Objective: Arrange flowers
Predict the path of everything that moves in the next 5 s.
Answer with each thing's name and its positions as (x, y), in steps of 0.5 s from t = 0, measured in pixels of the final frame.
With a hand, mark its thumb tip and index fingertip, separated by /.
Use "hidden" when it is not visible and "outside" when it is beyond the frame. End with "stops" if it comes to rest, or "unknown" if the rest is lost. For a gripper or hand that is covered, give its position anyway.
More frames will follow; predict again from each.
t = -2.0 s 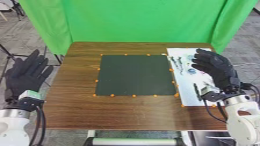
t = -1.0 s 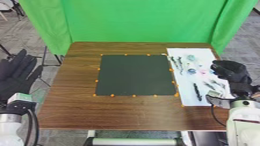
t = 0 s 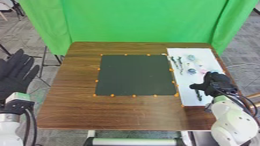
dark leafy sprig: (197, 92) (197, 92) (197, 92) (196, 91) (191, 87) hidden hidden hidden hidden hidden hidden
left hand: (1, 59)/(22, 49) (4, 60)/(24, 50) (6, 61)/(27, 51) (8, 62)/(29, 53) (6, 62)/(27, 53) (8, 69)/(28, 60) (18, 66)/(37, 58) (28, 62)/(46, 56) (34, 62)/(52, 56) (35, 61)/(53, 56) (31, 63)/(49, 57)
right hand: (190, 87)/(204, 79) (188, 94)/(200, 85) (193, 95)/(198, 88) (194, 93)/(196, 88) (187, 91)/(190, 86) (150, 73)/(153, 67) (134, 79)/(136, 74) (118, 86)/(119, 81) (116, 88)/(118, 82) (115, 88)/(118, 82) (116, 85)/(122, 79)

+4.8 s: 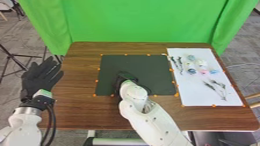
branched green sprig: (216, 88) (216, 88) hidden (216, 88) (216, 88) (216, 88) (212, 87) (181, 76) (162, 79) (144, 82) (137, 83)
left hand: (34, 62)/(52, 57) (26, 64)/(44, 58) (18, 67)/(36, 59) (14, 69)/(32, 60) (15, 70)/(34, 61) (17, 71)/(35, 62) (17, 71)/(36, 63) (18, 72)/(37, 63) (20, 71)/(39, 63) (23, 69)/(42, 62) (24, 69)/(43, 62)
right hand: (115, 88)/(118, 82) (117, 80)/(127, 74) (153, 69)/(165, 64) (199, 73)/(212, 68) (216, 85)/(226, 80) (217, 93)/(222, 90) (216, 91)/(220, 88) (186, 79)/(190, 75) (166, 82)/(170, 77) (146, 84)/(150, 80) (135, 83)/(143, 78)

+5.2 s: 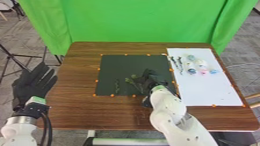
pair of dark green stems: (178, 64) (178, 64) (178, 64) (178, 64) (178, 64) (178, 64) (177, 64) (174, 67) (169, 73) (163, 78) (159, 83)
left hand: (25, 69)/(43, 62) (25, 70)/(44, 63) (25, 71)/(44, 64) (25, 72)/(43, 64) (25, 72)/(44, 65) (27, 73)/(45, 66) (29, 74)/(46, 66) (29, 73)/(47, 66) (29, 72)/(46, 65) stops
right hand: (134, 81)/(143, 76) (141, 89)/(143, 82) (152, 81)/(157, 75) (163, 73)/(171, 67) (170, 67)/(179, 61) (171, 64)/(178, 59) (174, 67)/(177, 63) (172, 69)/(175, 65) (167, 75)/(170, 71) (162, 81)/(165, 77) (158, 85)/(161, 81)

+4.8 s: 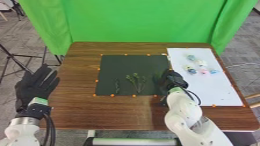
dark blue flower: (192, 71) (192, 71) (192, 71) (192, 71) (192, 71) hidden hidden (192, 71) hidden hidden (170, 64)
right hand: (159, 84)/(162, 80) (156, 87)/(159, 83) (152, 88)/(157, 83) (150, 88)/(158, 82) (156, 85)/(165, 80) (170, 76)/(175, 68) (183, 69)/(188, 62) (192, 71)/(196, 67) (190, 74)/(194, 70) (185, 77)/(189, 72) (174, 70)/(178, 66)

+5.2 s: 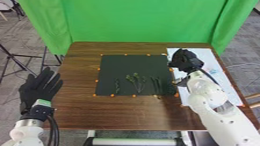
dark blue flower: (170, 64) (130, 67) (107, 76) (106, 79) hidden hidden (109, 86) stops
left hand: (31, 74)/(48, 67) (36, 72)/(53, 65) (43, 64)/(59, 58) (45, 60)/(61, 53) (46, 61)/(62, 55) (42, 64)/(59, 57) (35, 67)/(52, 59) (30, 68)/(47, 60) (26, 69)/(44, 61) stops
right hand: (168, 65)/(172, 62) (129, 68)/(130, 63) (106, 78)/(106, 71) (107, 83)/(104, 76) (108, 86)/(105, 79) (116, 81)/(115, 72) (134, 69)/(136, 58) (164, 69)/(166, 61) (195, 71)/(198, 65) (201, 76)/(203, 71) (199, 74)/(202, 70)

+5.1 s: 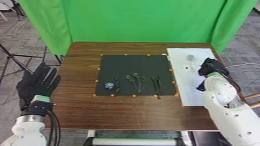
pink flower: hidden (138, 55) (118, 66) (116, 73) stops
left hand: (27, 71)/(44, 62) (34, 69)/(50, 61) (40, 65)/(56, 57) (42, 64)/(58, 57) (43, 63)/(58, 57) (42, 64)/(57, 57) (38, 65)/(53, 57) (33, 67)/(50, 58) stops
right hand: (199, 74)/(201, 69) (148, 60)/(149, 54) (118, 68)/(117, 63) (116, 75)/(115, 69) (115, 78)/(114, 71) (116, 78)/(114, 70) (142, 67)/(143, 57) (184, 59)/(188, 50) (208, 70)/(212, 64) (208, 77)/(211, 71) (210, 76)/(212, 71)

